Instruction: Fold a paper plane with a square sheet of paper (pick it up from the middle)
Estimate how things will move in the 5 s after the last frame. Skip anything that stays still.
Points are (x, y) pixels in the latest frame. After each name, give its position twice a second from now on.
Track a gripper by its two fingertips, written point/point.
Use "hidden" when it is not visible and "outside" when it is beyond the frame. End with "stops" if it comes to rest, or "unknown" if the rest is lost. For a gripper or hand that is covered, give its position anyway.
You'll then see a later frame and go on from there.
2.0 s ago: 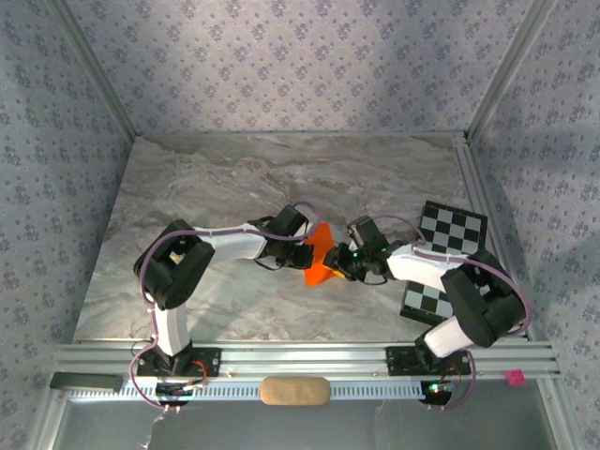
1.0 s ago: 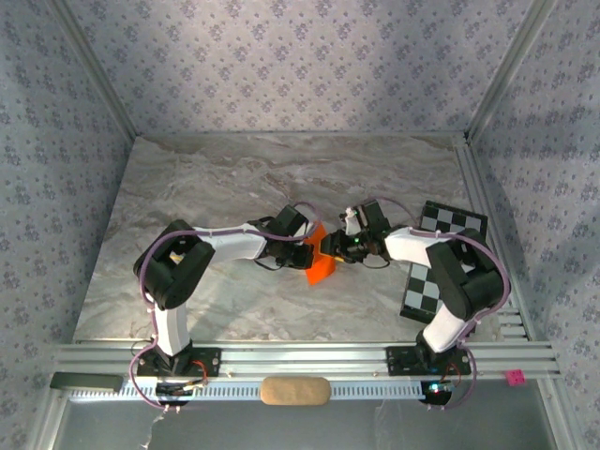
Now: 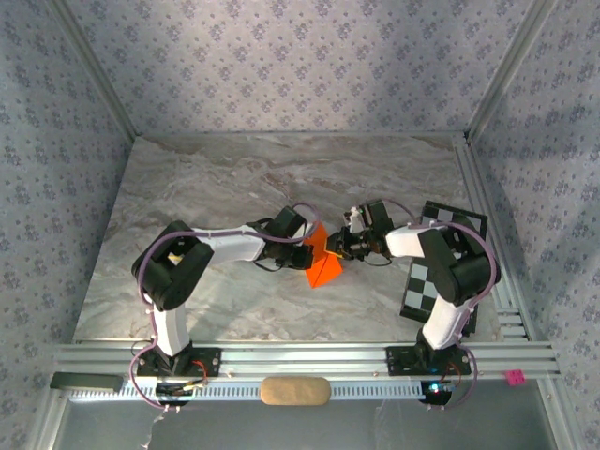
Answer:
orange sheet of paper: (321, 256) (322, 247) (337, 238) (352, 245) (343, 249) (320, 254) stops
robot's left gripper: (309, 264)/(310, 265) (300, 247)/(307, 248) (268, 229)/(280, 229) (241, 238)/(258, 235) (219, 246)/(236, 239) (211, 248)/(234, 239) (235, 252)/(256, 240) (276, 257)/(290, 251) (278, 260)/(292, 253) (284, 259)/(298, 251) (293, 257)/(305, 251)
robot's right gripper: (324, 248)/(327, 250) (330, 243)/(330, 243) (342, 235)/(342, 235) (360, 235)/(361, 235) (339, 239)/(339, 239) (297, 255)/(306, 251) (320, 244)/(323, 244) (327, 256)/(328, 256) (327, 257)/(327, 257) (330, 263)/(330, 263) (330, 263)/(330, 263)

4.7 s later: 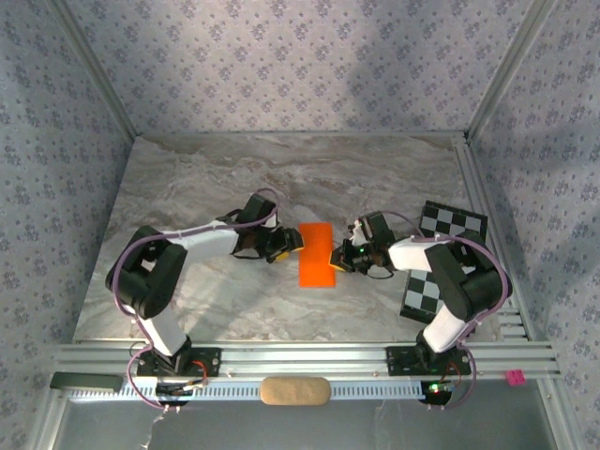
orange sheet of paper: (317, 255) (317, 255) (317, 255) (318, 255) (318, 255) (318, 255) (318, 253) (318, 253) (310, 253) (305, 253) (305, 253)
robot's left gripper: (289, 255)/(302, 247) (295, 258)/(306, 252) (300, 260)/(311, 254) (300, 260)/(311, 254) (299, 259)/(312, 252) (301, 259)/(312, 253) (302, 258)/(310, 254) (302, 256)/(304, 255) (295, 253)/(296, 253) (290, 253)/(290, 253) (290, 253)/(290, 253)
robot's right gripper: (330, 263)/(330, 263) (330, 263)/(330, 263) (331, 263)/(331, 263) (332, 263)/(332, 263) (332, 263)/(332, 263) (332, 263)/(332, 263) (332, 263)/(332, 263) (332, 263)/(332, 263) (329, 256)/(336, 259) (295, 280)/(306, 270) (293, 285)/(303, 271)

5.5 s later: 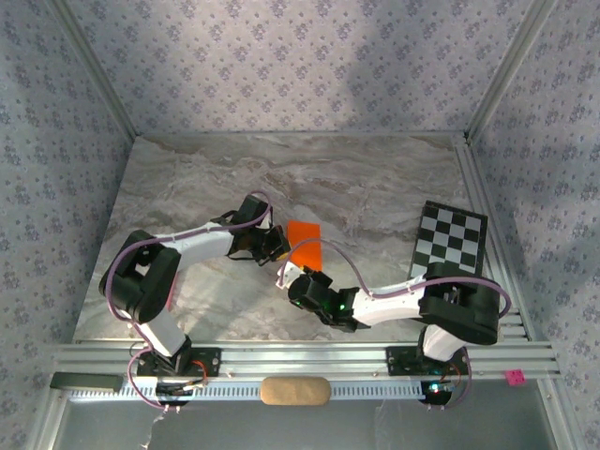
robot's left gripper: (290, 253)/(290, 253) (290, 253)/(290, 253) (277, 253)/(288, 246) (280, 223)/(289, 218) (298, 237)/(302, 235) (299, 247)/(300, 246) stops
robot's right gripper: (295, 278)/(300, 271) (298, 274)/(299, 273) (299, 272)/(299, 272) (293, 273)/(293, 273) (293, 277)/(293, 277) (295, 275)/(296, 275) (302, 272)/(302, 272) (306, 271)/(306, 271) stops

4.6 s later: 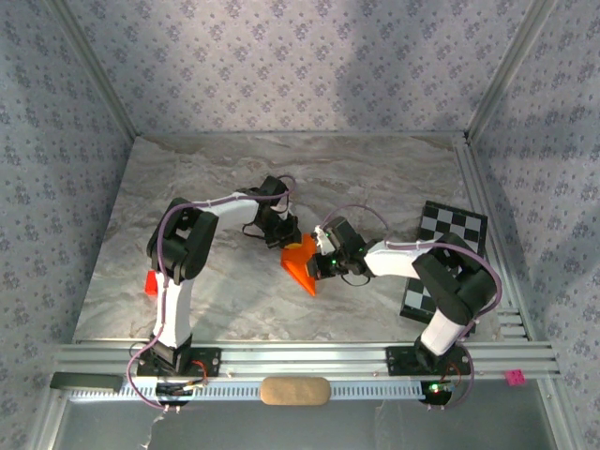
robot's left gripper: (299, 247)/(300, 246) (299, 247)/(300, 246) (299, 247)/(300, 246) (298, 246)/(301, 245) (291, 235)/(295, 233) (292, 263)/(292, 263) (298, 262)/(298, 262) (297, 269)/(297, 268) stops

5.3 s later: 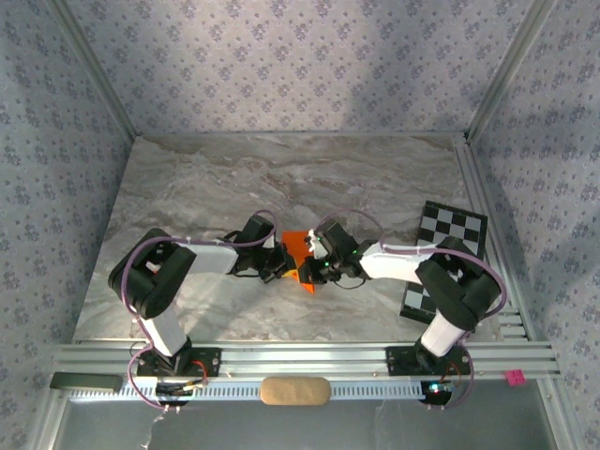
robot's left gripper: (296, 270)/(296, 270) (296, 270)/(296, 270) (296, 270)/(296, 270) (296, 271)/(296, 270) (296, 270)/(296, 270) (296, 270)/(296, 270) (293, 270)/(296, 268) (300, 270)/(301, 269) (297, 272)/(298, 272) (288, 269)/(289, 268) (276, 264)/(277, 264)
robot's right gripper: (299, 279)/(299, 279) (300, 284)/(300, 284) (303, 286)/(303, 286) (310, 293)/(310, 293) (314, 293)/(315, 293) (302, 281)/(303, 281) stops

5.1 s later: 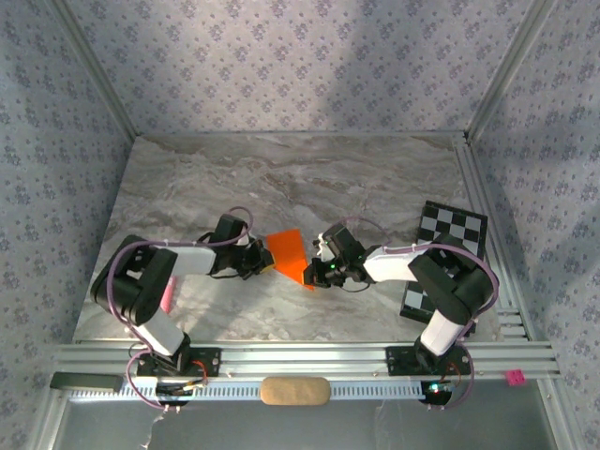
robot's left gripper: (273, 264)/(274, 263) (272, 255)/(275, 253) (293, 269)/(293, 269) (292, 269)/(292, 269) (291, 269)/(291, 268) (289, 268)/(290, 267) (290, 267)/(291, 267) (290, 268)/(291, 268) (288, 264)/(291, 263) (294, 260)/(296, 259) (290, 269)/(291, 269)
robot's right gripper: (304, 282)/(304, 282) (304, 282)/(304, 282) (306, 283)/(306, 283) (302, 279)/(303, 279) (299, 282)/(300, 282) (312, 292)/(312, 292) (305, 277)/(305, 277) (301, 277)/(301, 277) stops

